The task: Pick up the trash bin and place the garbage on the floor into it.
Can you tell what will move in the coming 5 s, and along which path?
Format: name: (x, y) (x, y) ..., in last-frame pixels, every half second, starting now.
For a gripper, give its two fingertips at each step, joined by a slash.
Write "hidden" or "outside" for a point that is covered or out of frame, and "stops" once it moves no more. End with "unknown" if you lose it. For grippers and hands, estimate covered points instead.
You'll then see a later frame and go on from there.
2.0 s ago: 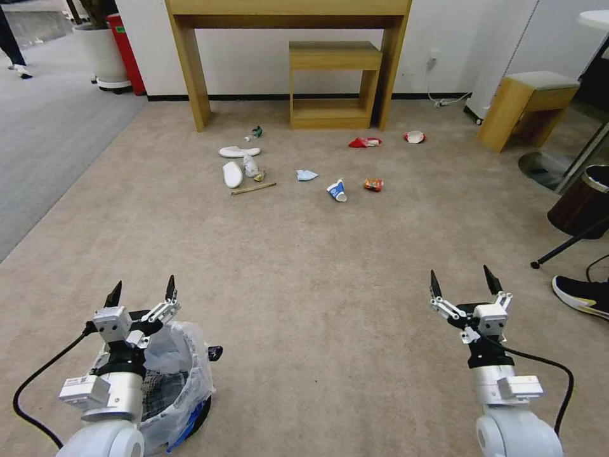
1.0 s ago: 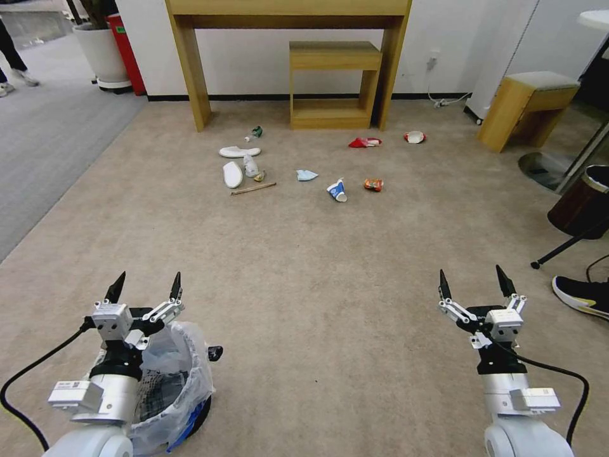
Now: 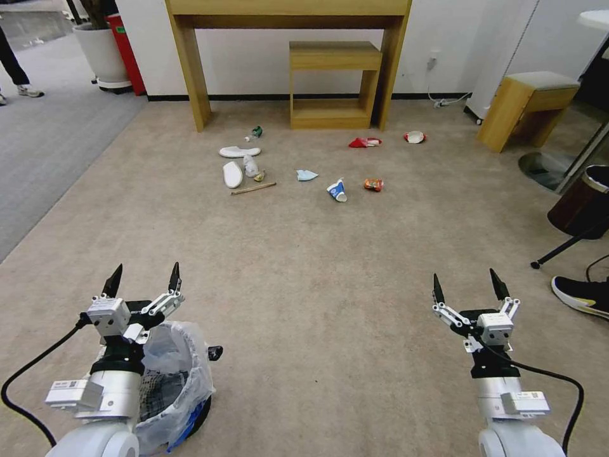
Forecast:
trash bin with plastic liner: (153, 388) (153, 388) (160, 388) (185, 388) (207, 388) (229, 387) (243, 387) stops
wooden stick: (253, 189) (253, 189) (257, 189) (265, 189) (276, 189) (287, 189) (293, 189) stops
white slipper: (232, 174) (232, 174) (235, 174) (245, 174) (254, 174) (264, 174) (270, 174) stops
robot's left gripper: (126, 270)/(180, 267) (126, 270)/(180, 267) (129, 273)/(183, 270) (129, 274)/(183, 271) (131, 275)/(184, 272) (127, 276)/(183, 274) (124, 321)/(177, 312) (121, 347)/(174, 347) (140, 351)/(189, 350) (162, 356)/(206, 356) (160, 366)/(204, 368)
robot's right gripper: (491, 272)/(435, 277) (491, 272)/(434, 277) (488, 272)/(433, 277) (488, 272)/(432, 277) (488, 272)/(433, 277) (491, 271)/(435, 275) (512, 271)/(454, 269) (509, 268)/(452, 267) (504, 269)/(448, 268) (499, 271)/(444, 270) (493, 274)/(439, 273)

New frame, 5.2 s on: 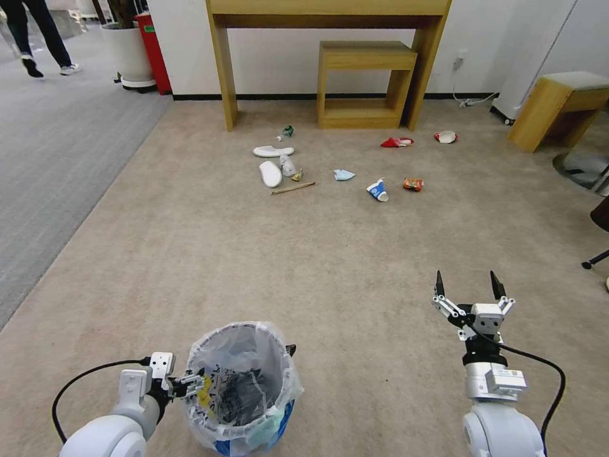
trash bin with plastic liner: (243, 388) (239, 388) (235, 388) (234, 386) (234, 385) (232, 377) (235, 358) (238, 340) (233, 332) (222, 331) (213, 330)
robot's left gripper: (161, 370)/(204, 371) (168, 371)/(210, 374) (174, 371)/(214, 375) (184, 376)/(205, 378) (189, 375)/(191, 375) (186, 366)/(187, 366) (191, 351)/(191, 351) (198, 335)/(198, 335) (187, 334)/(188, 333) (177, 331)/(177, 331) (168, 332)/(168, 331)

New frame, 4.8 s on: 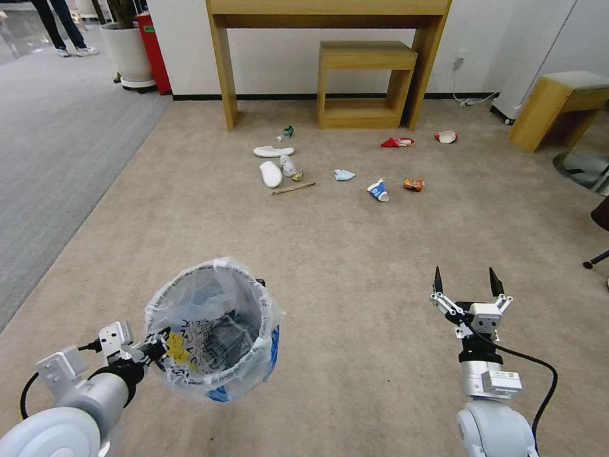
wooden stick: (293, 189) (312, 192) (331, 202) (340, 220) (346, 254) (353, 302) (360, 354) (361, 364) (362, 368) stops
white slipper: (270, 174) (288, 177) (305, 186) (311, 203) (314, 232) (316, 273) (318, 318) (319, 326) stops

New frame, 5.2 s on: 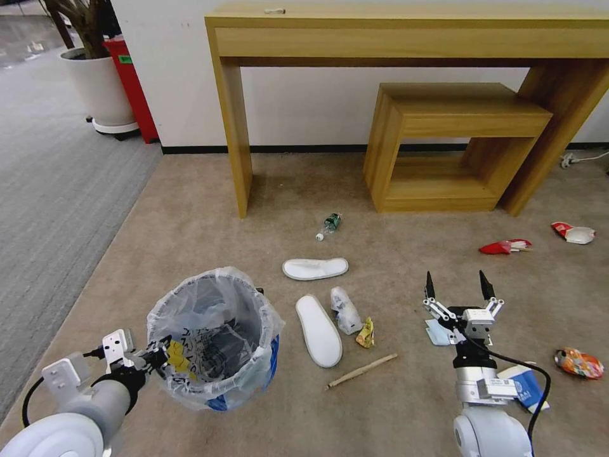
trash bin with plastic liner: (215, 339) (204, 340) (204, 343) (204, 345) (203, 348) (203, 349) (204, 350) (204, 352) (205, 353) (213, 357) (224, 359)
wooden stick: (363, 371) (364, 386) (364, 386) (364, 386) (364, 386) (364, 386) (364, 386) (363, 386) (364, 381) (354, 340) (303, 295)
white slipper: (320, 331) (320, 344) stops
robot's left gripper: (170, 339)/(170, 339) (158, 341)/(158, 341) (158, 343)/(159, 343) (160, 346)/(160, 346) (158, 348)/(159, 348) (160, 348)/(160, 348) (159, 351)/(160, 351) (159, 353)/(160, 353) (160, 353)/(161, 353) (168, 355)/(169, 355) (184, 359)/(184, 358)
robot's right gripper: (481, 274)/(429, 274) (471, 283)/(421, 280) (422, 339)/(384, 323) (378, 375)/(344, 358) (374, 374)/(342, 355) (374, 387)/(345, 365) (379, 389)/(352, 369) (375, 383)/(364, 376) (376, 381)/(372, 379) (357, 326)/(357, 326) (298, 277)/(298, 277)

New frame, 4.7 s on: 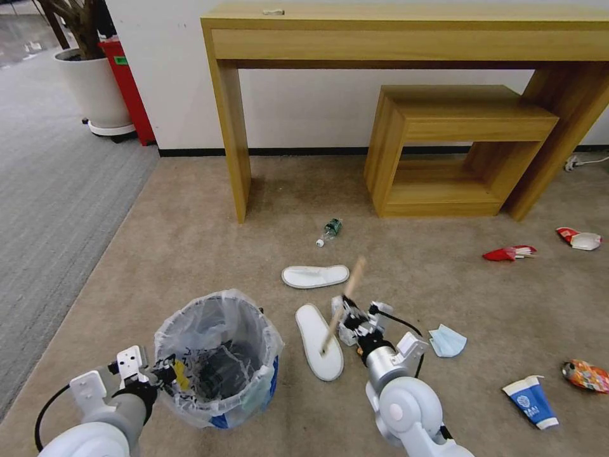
trash bin with plastic liner: (218, 359) (228, 359) (230, 359) (228, 360) (225, 358) (227, 356) (227, 356) (223, 359) (217, 359) (204, 361) (205, 361)
wooden stick: (343, 306) (277, 288) (248, 298) (251, 345) (250, 353) (252, 350) (251, 351) (246, 354) (240, 356) (227, 358) (228, 357)
robot's left gripper: (175, 359)/(176, 359) (186, 358)/(187, 358) (186, 358)/(187, 358) (185, 359)/(185, 359) (183, 358)/(183, 357) (183, 354)/(184, 354) (184, 355)/(184, 355) (178, 358)/(178, 358) (172, 359)/(173, 358) (159, 362)/(160, 362) (162, 360)/(162, 360)
robot's right gripper: (339, 289)/(339, 289) (277, 281)/(276, 281) (242, 298)/(242, 298) (253, 296)/(239, 312) (320, 268)/(287, 277) (379, 307)/(346, 299) (360, 331)/(329, 321) (344, 332)/(316, 323) (346, 336)/(317, 329) (340, 333)/(312, 330) (332, 340)/(308, 339)

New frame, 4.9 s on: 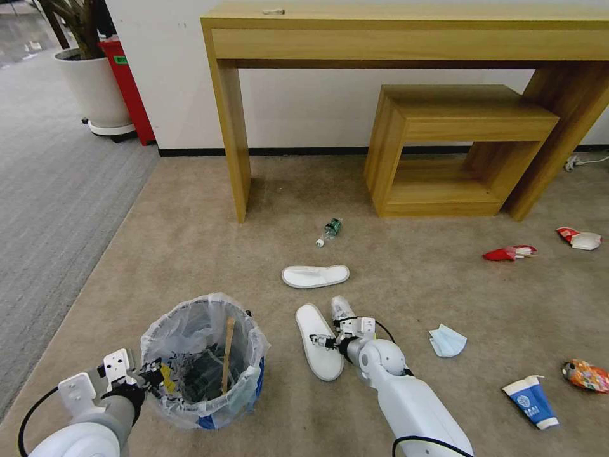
trash bin with plastic liner: (205, 361) (208, 359) (211, 360) (220, 363) (226, 362) (225, 358) (224, 356) (218, 352) (206, 347) (193, 345) (197, 346)
wooden stick: (227, 357) (231, 356) (233, 357) (243, 360) (249, 358) (250, 355) (250, 355) (243, 352) (232, 346) (218, 343) (222, 344)
white slipper: (320, 343) (318, 340) (315, 313) (299, 244) (255, 247) (213, 310) (238, 361) (235, 359) (226, 353) (213, 352) (217, 352)
robot's left gripper: (160, 362)/(161, 361) (163, 360)/(164, 359) (166, 360)/(167, 360) (180, 363)/(181, 363) (187, 361)/(187, 361) (185, 357)/(185, 357) (182, 356)/(183, 356) (176, 354)/(177, 354) (170, 347)/(170, 347) (148, 347)/(149, 347) (152, 347)/(153, 347)
robot's right gripper: (337, 339)/(311, 337) (327, 341)/(315, 340) (322, 322)/(322, 322) (298, 243)/(297, 243) (230, 277)/(229, 278) (222, 320)/(219, 327) (236, 310)/(224, 341) (319, 247)/(289, 263) (425, 247)/(384, 247) (474, 252)/(427, 251) (452, 276)/(411, 274)

